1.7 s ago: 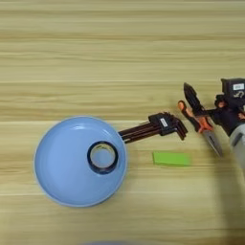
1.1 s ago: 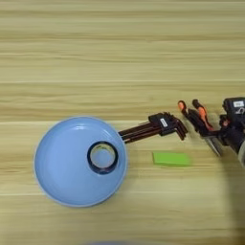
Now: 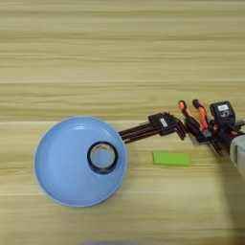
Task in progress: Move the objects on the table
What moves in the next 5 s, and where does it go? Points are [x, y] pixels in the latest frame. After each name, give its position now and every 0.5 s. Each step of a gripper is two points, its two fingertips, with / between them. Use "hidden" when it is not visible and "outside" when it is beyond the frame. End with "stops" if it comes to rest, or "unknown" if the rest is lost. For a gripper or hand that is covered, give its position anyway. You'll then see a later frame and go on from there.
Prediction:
orange and black pliers: [200, 124] [203, 123] [205, 122] [198, 116] [176, 101] [136, 104] [85, 150] [76, 170] [75, 177] [75, 181] [75, 181]
round blue plate: [81, 162] [81, 162] [81, 162] [81, 162] [81, 162] [81, 162] [81, 162] [84, 182] [85, 187] stops
black tape roll: [103, 157] [103, 157] [103, 157] [103, 157] [103, 157] [103, 157] [103, 157] [100, 162] stops
black robot gripper: [185, 119]/[212, 109] [188, 119]/[212, 111] [191, 119]/[212, 112] [185, 113]/[204, 107] [165, 101]/[183, 92] [126, 109]/[143, 91] [79, 164]/[90, 137] [69, 183]/[76, 158] [65, 185]/[74, 155] [63, 177]/[75, 140] [79, 136]/[100, 103]

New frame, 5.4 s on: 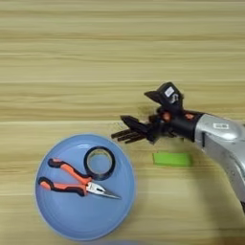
hex key set in black holder: [154, 127] [154, 127] [154, 127] [154, 127] [152, 125] [150, 123] [150, 120] [152, 117] [155, 124] [157, 140] [162, 153]
green rectangular block: [171, 159] [171, 159] [171, 159] [171, 159] [171, 159] [171, 159] [171, 159] [172, 159] [172, 161] [172, 166] [170, 173]
black robot gripper: [120, 117]/[144, 94] [151, 118]/[175, 96] [156, 126]/[178, 104] [160, 132]/[180, 109] [154, 131]/[172, 108] [149, 129]/[165, 106] [146, 126]/[160, 104] [148, 123]/[161, 105] [152, 131]/[163, 112] [154, 147]/[163, 126] [159, 159]/[167, 135]

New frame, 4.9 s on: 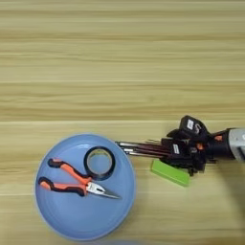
green rectangular block: [170, 173] [170, 175] [170, 175] [170, 175] [170, 175] [170, 175] [169, 176] [168, 178] [167, 180] [169, 163] [173, 116]
black robot gripper: [159, 159]/[167, 136] [160, 162]/[169, 133] [159, 150]/[168, 111] [160, 176]/[163, 136] [163, 203]/[167, 158] [165, 210]/[169, 166] [164, 207]/[168, 167] [164, 200]/[167, 170] [163, 193]/[166, 172] [164, 169]/[168, 155] [168, 121]/[175, 111]

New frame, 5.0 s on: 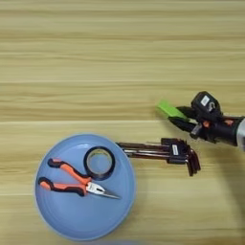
green rectangular block: [173, 113] [189, 117] [189, 122] stops
black robot gripper: [168, 118]/[176, 108] [186, 122]/[194, 114] [183, 125]/[192, 115] [176, 101]/[194, 88] [148, 112]/[170, 85] [119, 144]/[133, 106] [111, 171]/[117, 126] [104, 182]/[108, 136] [99, 187]/[102, 140] [94, 188]/[96, 142] [93, 184]/[96, 144]

